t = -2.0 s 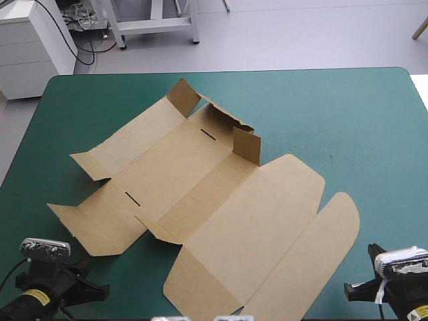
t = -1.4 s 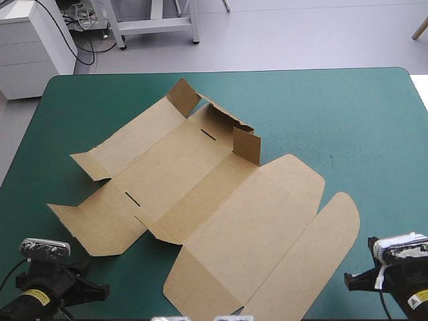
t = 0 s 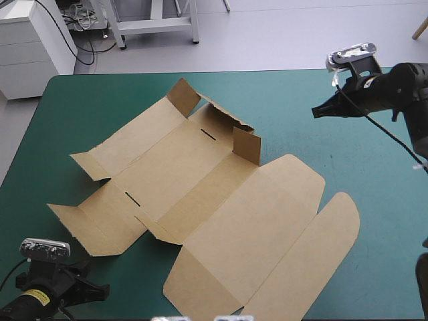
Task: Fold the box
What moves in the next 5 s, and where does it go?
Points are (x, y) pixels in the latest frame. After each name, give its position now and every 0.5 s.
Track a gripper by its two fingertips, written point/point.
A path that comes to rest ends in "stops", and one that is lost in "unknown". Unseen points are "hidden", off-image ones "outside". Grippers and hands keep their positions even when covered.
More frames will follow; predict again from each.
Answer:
brown cardboard box: (215, 209) (215, 209) (215, 209) (215, 209) (215, 209) (215, 209) (215, 209) (215, 209) (210, 208) (200, 213) (200, 223)
right gripper: (335, 96)/(339, 92) (288, 99)/(299, 87) (253, 114)/(270, 96) (250, 121)/(268, 102) (248, 132)/(263, 114) (246, 143)/(259, 126) (244, 151)/(254, 136) (245, 148)/(250, 140) (237, 144)/(239, 141) (219, 145)/(220, 142) (201, 152)/(201, 148)

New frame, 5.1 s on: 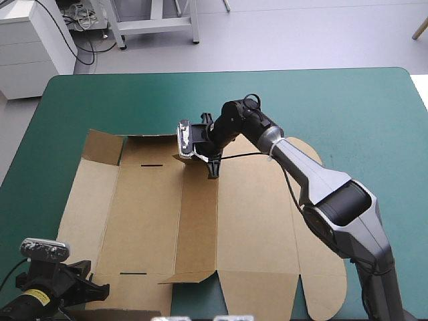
left gripper: (86, 261)/(89, 263) (86, 261)/(89, 263) (86, 261)/(89, 263) (86, 261)/(89, 263) (90, 261)/(93, 264) (98, 245)/(100, 248) (88, 167)/(90, 170) (32, 149)/(28, 154) (26, 161)/(19, 177) (51, 199)/(43, 203) (75, 226)/(62, 229)
right gripper: (197, 153)/(197, 150) (212, 147)/(213, 136) (273, 111)/(280, 96) (358, 134)/(369, 123) (376, 191)/(393, 181) (373, 198)/(392, 189) stops

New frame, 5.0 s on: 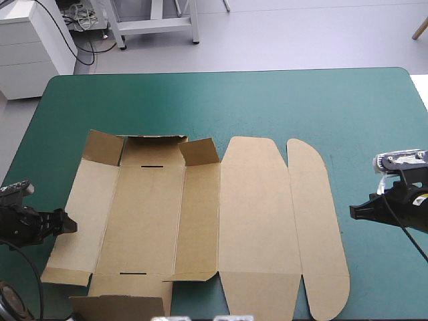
brown cardboard box: (202, 226) (202, 226) (202, 226) (203, 225) (204, 225) (207, 223) (222, 205) (244, 213) (256, 219) (266, 218) (271, 218)
left gripper: (76, 227)/(63, 230) (88, 230)/(71, 233) (102, 225)/(82, 232) (106, 230)/(87, 235) (96, 232)/(92, 233) (100, 228)/(96, 229) (122, 163)/(119, 161) (176, 132)/(174, 129) (218, 129)/(218, 125) (238, 132)/(238, 128) (245, 134)/(245, 130)
right gripper: (373, 198)/(392, 189) (373, 198)/(392, 189) (373, 198)/(392, 189) (373, 198)/(392, 189) (373, 198)/(392, 189) (373, 198)/(392, 189) (373, 198)/(391, 189) (369, 197)/(388, 189) (368, 197)/(387, 189) (368, 197)/(387, 189) (362, 217)/(365, 197)

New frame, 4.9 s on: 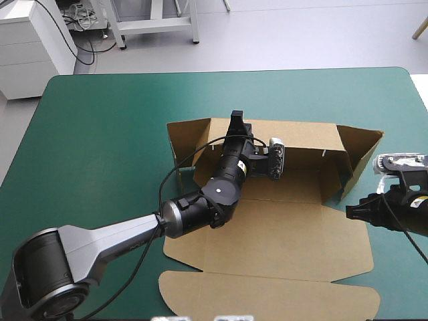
brown cardboard box: (271, 218) (271, 218) (271, 218) (271, 218) (271, 218) (269, 218) (265, 219) (262, 219) stops
right gripper: (366, 215)/(370, 197) (349, 221)/(350, 196) (357, 182)/(351, 157) (356, 158)/(354, 135) (352, 140)/(356, 119) (353, 135)/(361, 116) (359, 149)/(366, 132) (358, 162)/(365, 143) (367, 176)/(372, 152) (378, 143)/(380, 117) (360, 140)/(369, 120)

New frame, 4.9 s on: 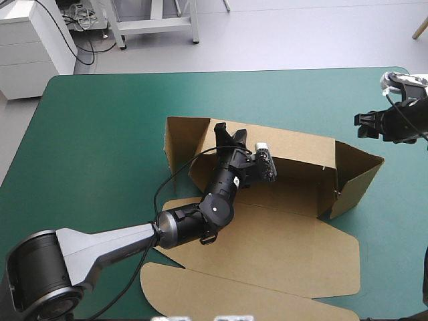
left gripper: (241, 136)/(241, 132) (241, 136)/(241, 132) (241, 136)/(241, 132) (241, 137)/(242, 133) (241, 137)/(242, 133) (242, 137)/(242, 133) (242, 137)/(243, 133) (243, 137)/(243, 133) (240, 134)/(241, 130) (237, 134)/(238, 130) (240, 147)/(242, 133)
right gripper: (360, 135)/(370, 114) (358, 167)/(363, 148) (345, 193)/(349, 172) (335, 209)/(335, 189) (327, 220)/(322, 201) (321, 219)/(313, 200) (315, 211)/(311, 190) (317, 202)/(315, 183) (324, 179)/(326, 167) (318, 162)/(322, 158) (317, 163)/(321, 159)

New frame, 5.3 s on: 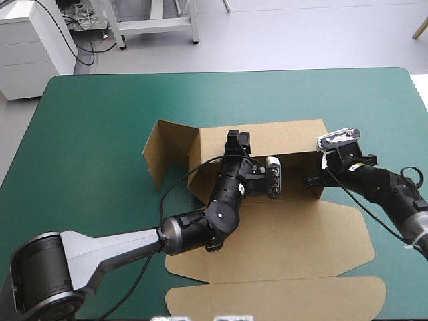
brown cardboard box: (263, 219) (259, 219) (254, 218) (252, 212) (250, 203) (251, 203) (252, 203) (252, 204) (249, 195) (243, 178) (237, 165)
left gripper: (242, 155)/(245, 134) (186, 125)/(188, 103) (131, 96)/(131, 74) (81, 122)/(85, 107) (85, 139)/(89, 126) (78, 142)/(82, 128) (73, 147)/(78, 134) (69, 152)/(74, 140) (80, 148)/(85, 137) (103, 137)/(105, 128) (122, 128)/(122, 120)
right gripper: (317, 164)/(321, 160) (314, 159)/(318, 156) (310, 154)/(315, 152) (297, 146)/(302, 144) (289, 133)/(295, 132) (304, 118)/(314, 118) (298, 129)/(307, 128) (293, 139)/(299, 137) (292, 134)/(298, 132) (294, 118)/(300, 116) (296, 104)/(302, 103)

